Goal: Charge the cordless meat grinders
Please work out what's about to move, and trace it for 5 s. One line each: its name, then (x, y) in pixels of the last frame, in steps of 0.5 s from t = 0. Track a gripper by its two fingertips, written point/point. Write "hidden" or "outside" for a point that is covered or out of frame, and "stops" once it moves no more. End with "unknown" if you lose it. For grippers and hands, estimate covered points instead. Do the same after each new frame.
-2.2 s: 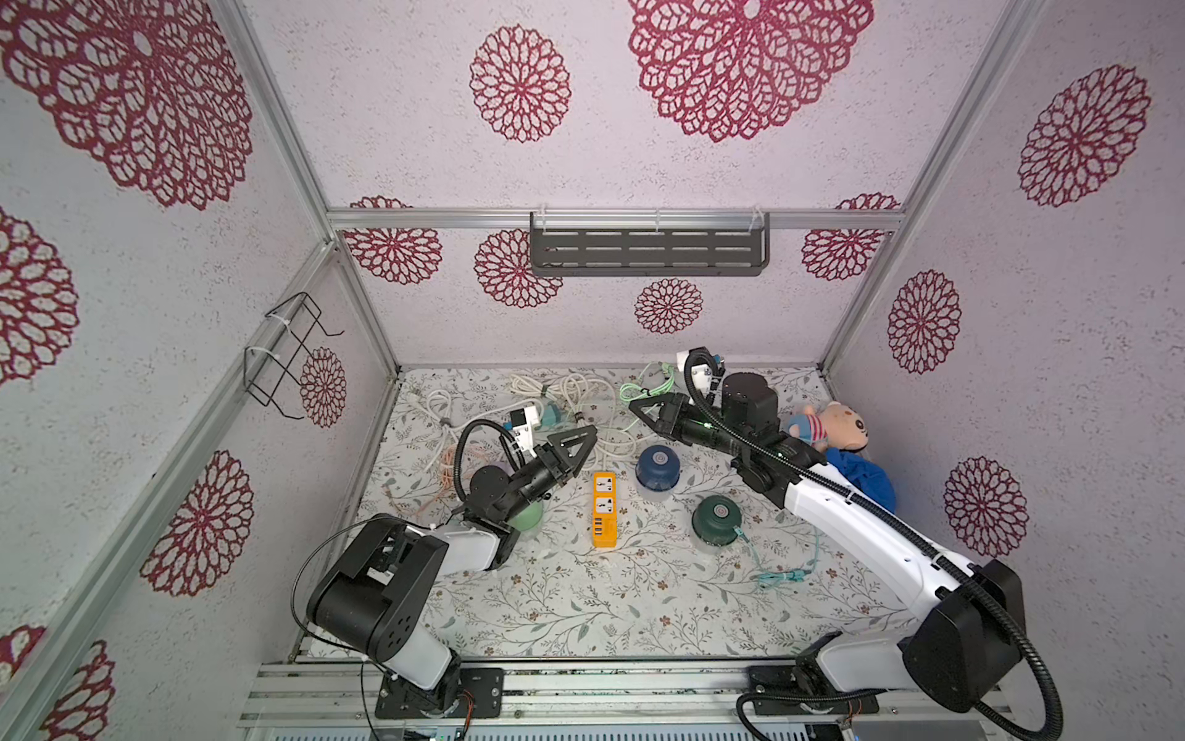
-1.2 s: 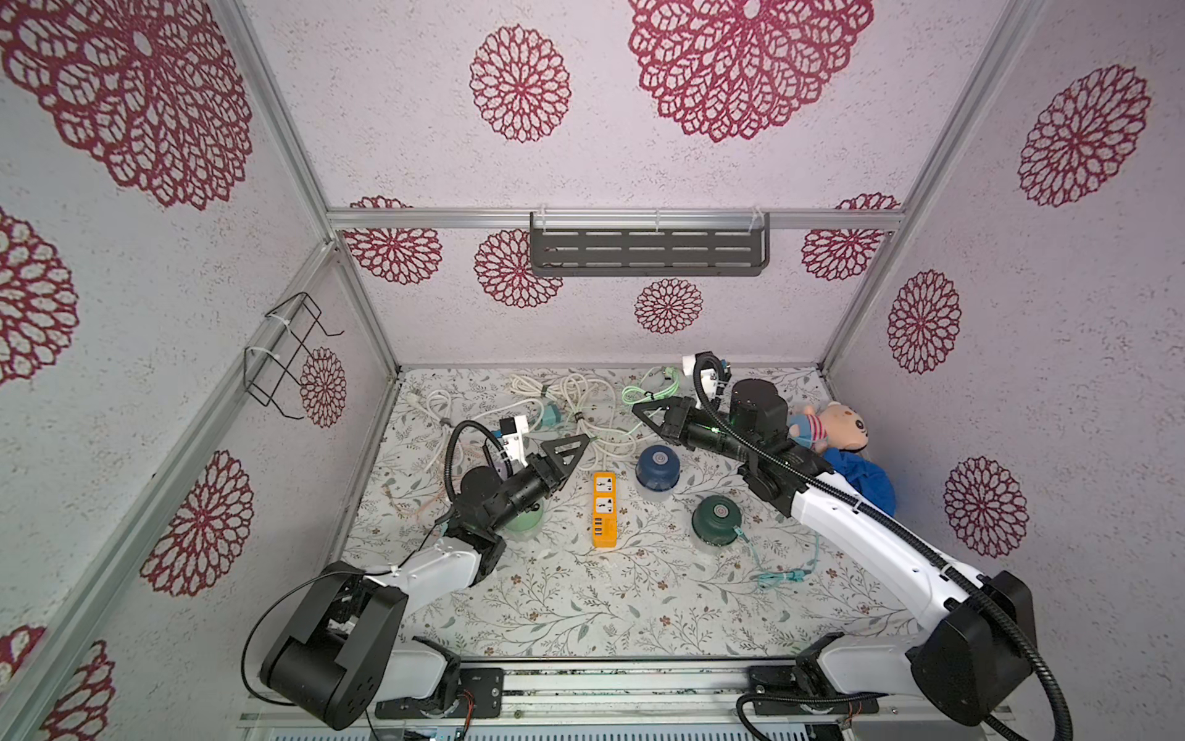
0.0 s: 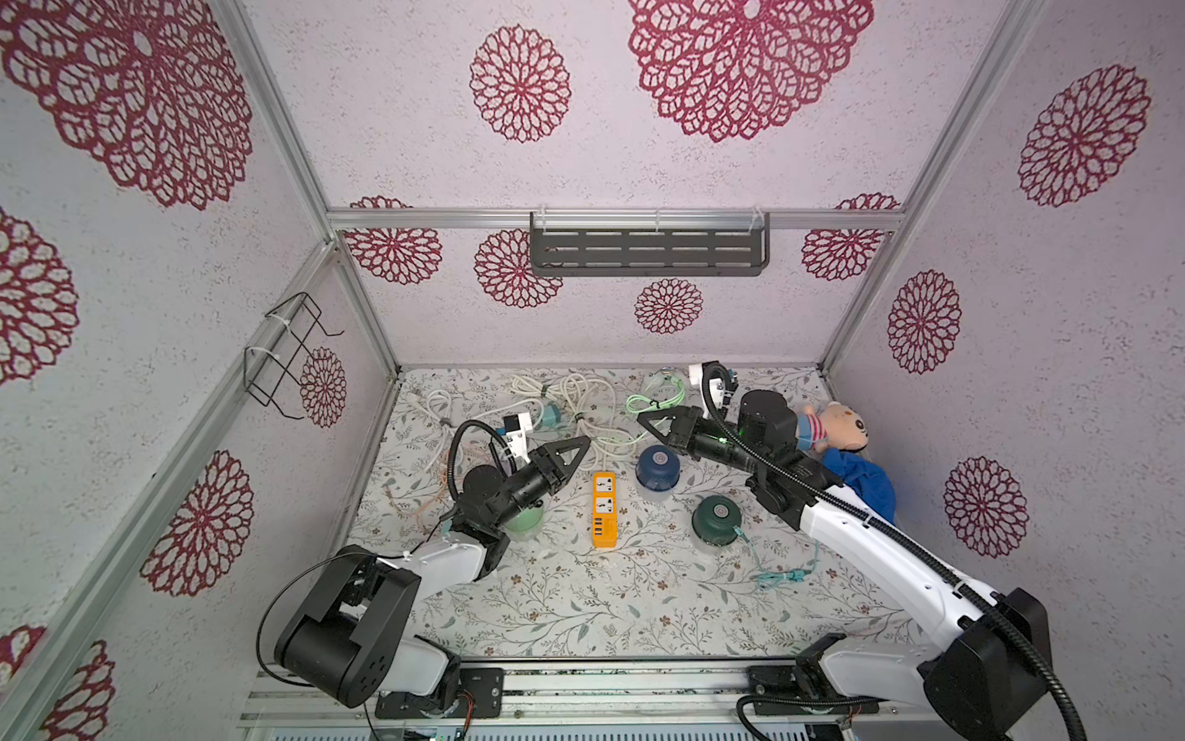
light green charging cable: (655, 398) (649, 425) (602, 486) (607, 508) (620, 524) (619, 527) (618, 524) (620, 521) hidden hidden hidden
robot's left gripper: (587, 444)/(588, 440) (588, 444)/(589, 442) (575, 445)/(578, 444) (571, 476)/(575, 475) (579, 477)/(582, 476) (579, 476)/(582, 476) (572, 474)/(582, 472) (547, 480)/(556, 457) (568, 467)/(570, 436) (589, 469)/(590, 442) (591, 468)/(592, 449)
robot's right gripper: (640, 416)/(641, 417) (646, 431)/(648, 432) (668, 437)/(689, 435) (599, 475)/(607, 468) (588, 491)/(591, 487) (585, 492)/(589, 486) (587, 490)/(588, 489) (622, 462)/(624, 461) (610, 466)/(612, 465) (601, 476)/(603, 473) (601, 474)/(603, 472)

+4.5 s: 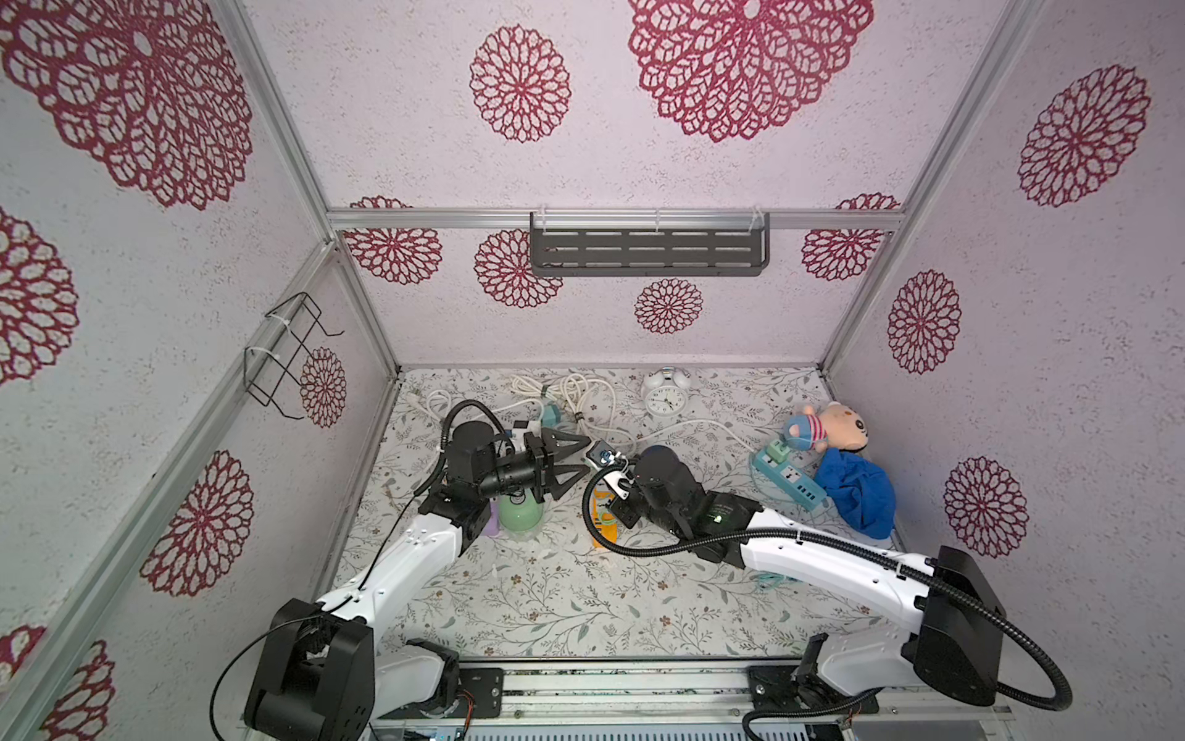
light green charging cable: hidden hidden hidden hidden hidden hidden (625, 528) (624, 545) (626, 548) stops
robot's left gripper: (589, 469)/(590, 442) (591, 468)/(592, 449) (592, 471)/(592, 460) (592, 471)/(592, 465) (592, 474)/(593, 468) (594, 487)/(595, 482) (593, 505)/(595, 502) (593, 509)/(596, 507) (593, 508)/(596, 506) (586, 510)/(598, 499) (578, 500)/(587, 480)
robot's right gripper: (601, 476)/(603, 473) (601, 474)/(603, 472) (604, 476)/(606, 474) (607, 471)/(609, 469) (606, 475)/(611, 470) (612, 506)/(635, 469) (607, 506)/(620, 480) (600, 518)/(604, 506) (599, 521)/(604, 510) (602, 512)/(603, 510) (611, 494)/(612, 492)

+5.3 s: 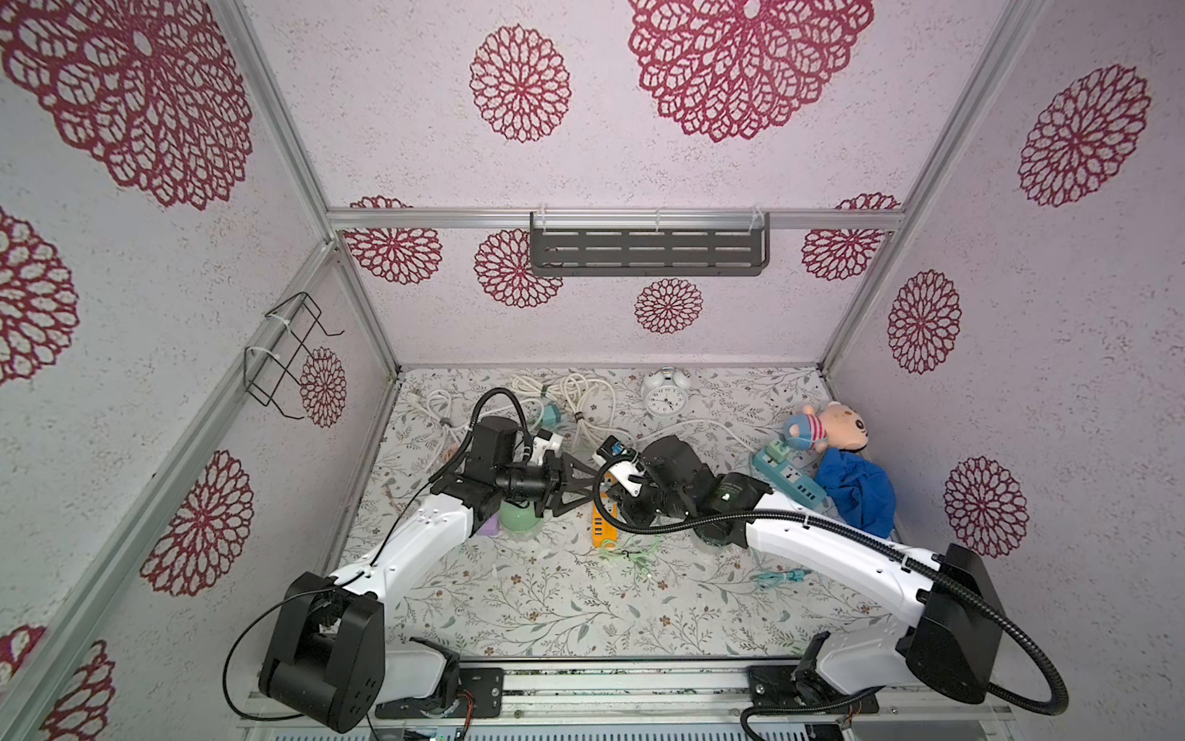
light green charging cable: (633, 552) (636, 553) (637, 552) (629, 532) (626, 528) (626, 528) (626, 528) (626, 528) (626, 528) (635, 507) (634, 416)
robot's left gripper: (594, 496)/(603, 479) (602, 490)/(605, 483) (605, 488)/(606, 485) (606, 473)/(608, 472) (601, 470)/(603, 469) (600, 472)/(603, 471) (601, 474)/(603, 473) (601, 474)/(603, 473) (597, 475)/(606, 470) (561, 462)/(588, 449) (581, 473)/(616, 479)
robot's right gripper: (609, 494)/(611, 492) (607, 497)/(609, 495) (606, 504)/(639, 467) (641, 454)/(688, 434) (623, 480)/(646, 460) (608, 484)/(618, 472) (599, 483)/(605, 476) (599, 482)/(607, 473) (602, 481)/(604, 478) (627, 456)/(630, 454) (638, 318)/(641, 316)

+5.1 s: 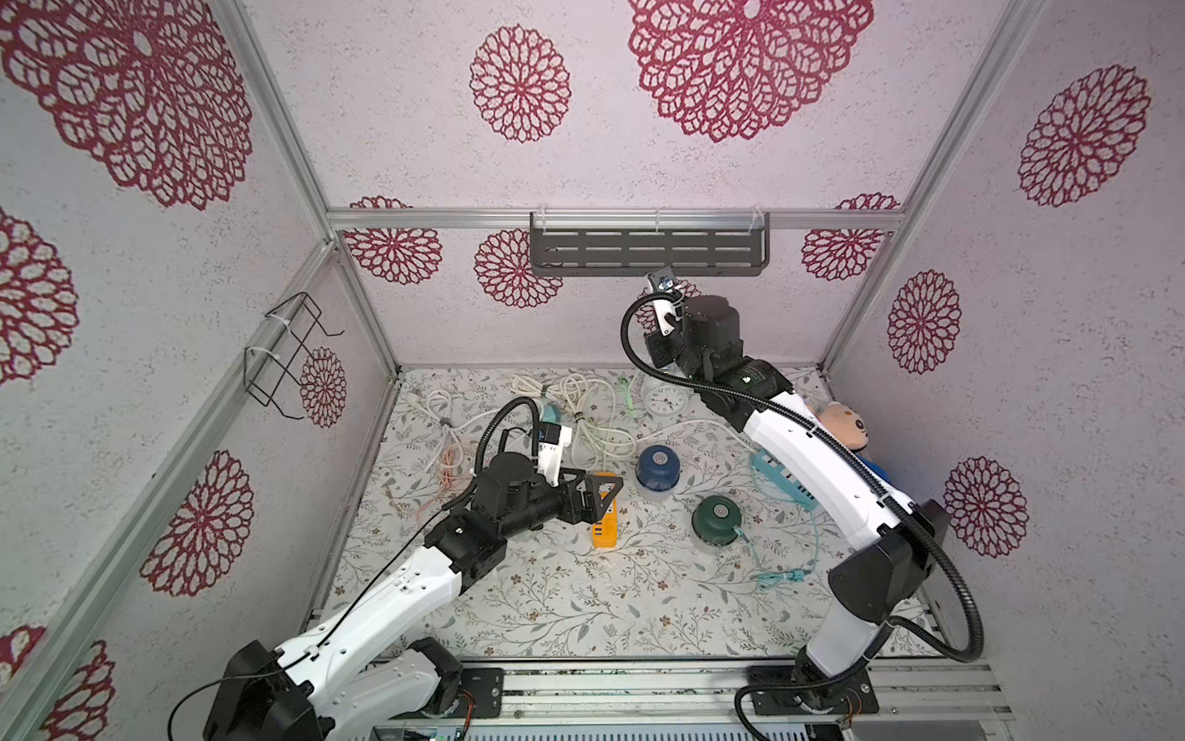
light green charging cable: (633, 395) (691, 478) (691, 480) (689, 495) (689, 498) (686, 499) (678, 501) (661, 502) (658, 508) stops
dark blue meat grinder: (657, 467) (657, 467) (657, 467) (657, 467) (657, 467) (654, 471) (641, 494) (613, 543) (610, 571) (619, 575) (628, 573)
robot's left gripper: (585, 474)/(621, 481) (606, 475)/(646, 493) (619, 453)/(657, 475) (638, 449)/(671, 477) (640, 455)/(672, 484) (640, 458)/(670, 484) (629, 463)/(665, 491) (582, 535)/(628, 553) (565, 567)/(616, 569) (588, 576)/(640, 572) (608, 583)/(660, 585)
robot's right gripper: (658, 313)/(662, 311) (698, 415)/(701, 414) (689, 425)/(692, 424) (676, 449)/(679, 449) (669, 458)/(671, 458) (673, 464)/(676, 463) (688, 440)/(691, 440) (659, 457)/(662, 456) (660, 468)/(663, 467) (665, 470)/(668, 469) (677, 472)/(680, 471)

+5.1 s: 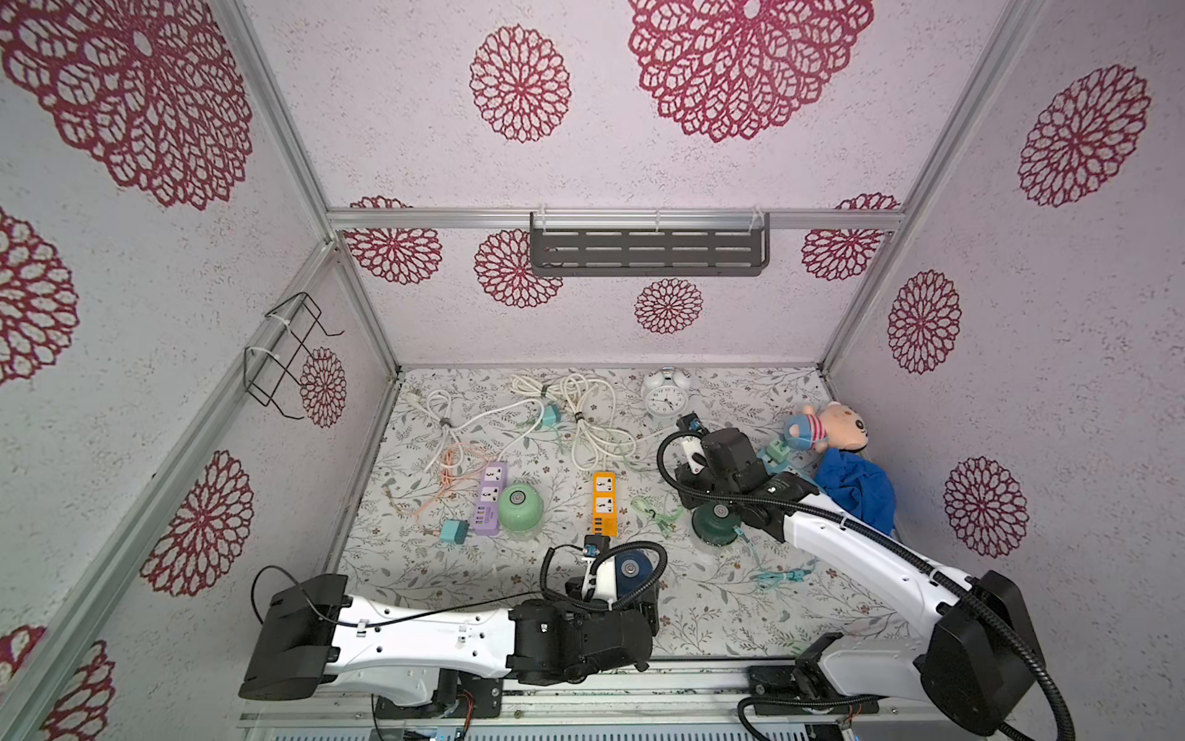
dark blue meat grinder: (629, 572) (628, 576) (628, 576) (628, 576) (614, 579) (599, 578) (596, 575) (595, 573) (593, 569) stops
robot's left gripper: (604, 580)/(657, 585) (548, 568)/(595, 582) (557, 572)/(603, 592) (556, 568)/(600, 584) (547, 585)/(592, 606) (567, 596)/(611, 630) (569, 587)/(613, 619) (565, 575)/(608, 604) (568, 563)/(611, 589) stops
robot's right gripper: (678, 472)/(681, 471) (666, 508)/(669, 506) (663, 552)/(666, 550) (658, 564)/(661, 563) (633, 563)/(636, 561) (616, 557)/(619, 556) stops

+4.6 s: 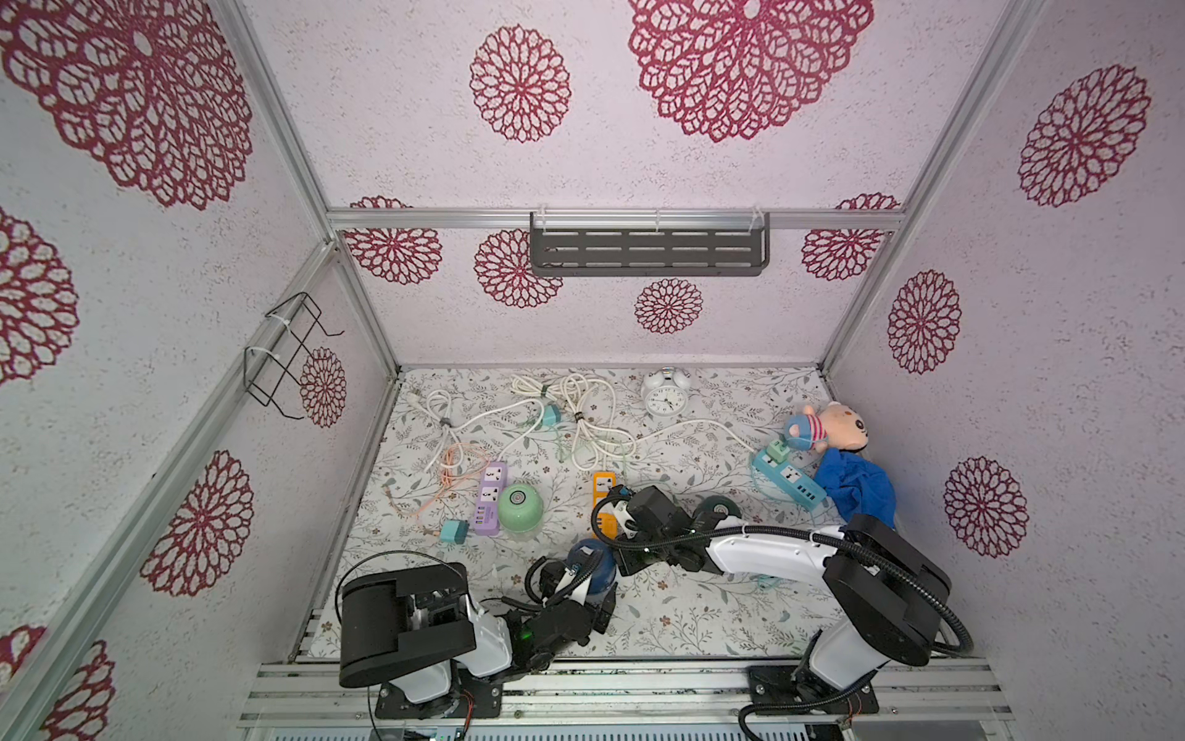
light green charging cable: (674, 504) (674, 504) (655, 524) (641, 542) (640, 549) (639, 552) stops
dark blue meat grinder: (591, 565) (591, 563) (589, 539) (587, 510) (588, 490) stops
robot's left gripper: (571, 561)/(614, 585) (574, 558)/(614, 579) (574, 552)/(614, 574) (568, 500)/(610, 520) (568, 485)/(608, 510) stops
robot's right gripper: (608, 556)/(611, 555) (609, 555)/(612, 554) (624, 548)/(626, 547) (644, 515)/(646, 512) (635, 506)/(637, 504) (625, 509)/(628, 507) (620, 511)/(622, 508) stops

